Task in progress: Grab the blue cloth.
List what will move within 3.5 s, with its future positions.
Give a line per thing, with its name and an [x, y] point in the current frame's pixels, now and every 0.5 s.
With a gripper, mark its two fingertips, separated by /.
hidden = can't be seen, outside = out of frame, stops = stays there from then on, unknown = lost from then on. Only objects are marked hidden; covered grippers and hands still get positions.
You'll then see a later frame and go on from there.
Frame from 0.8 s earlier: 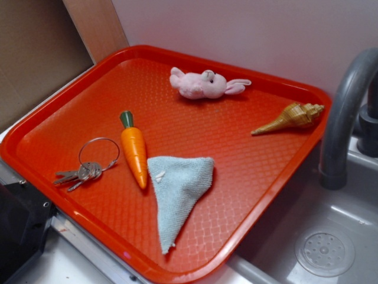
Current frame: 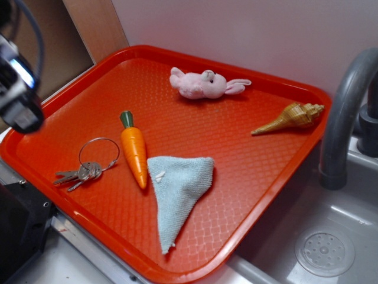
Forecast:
light blue cloth: [179, 195] [179, 195] [179, 195] [179, 196] [182, 197] [185, 199] [188, 208] [169, 179]
robot's right gripper: [29, 73]/[40, 98] [51, 88]/[57, 114] [84, 107]/[91, 137] [176, 163]/[182, 207] [177, 143]/[184, 178] [194, 164]/[198, 200] [195, 194]/[195, 225] [163, 147]/[169, 158]

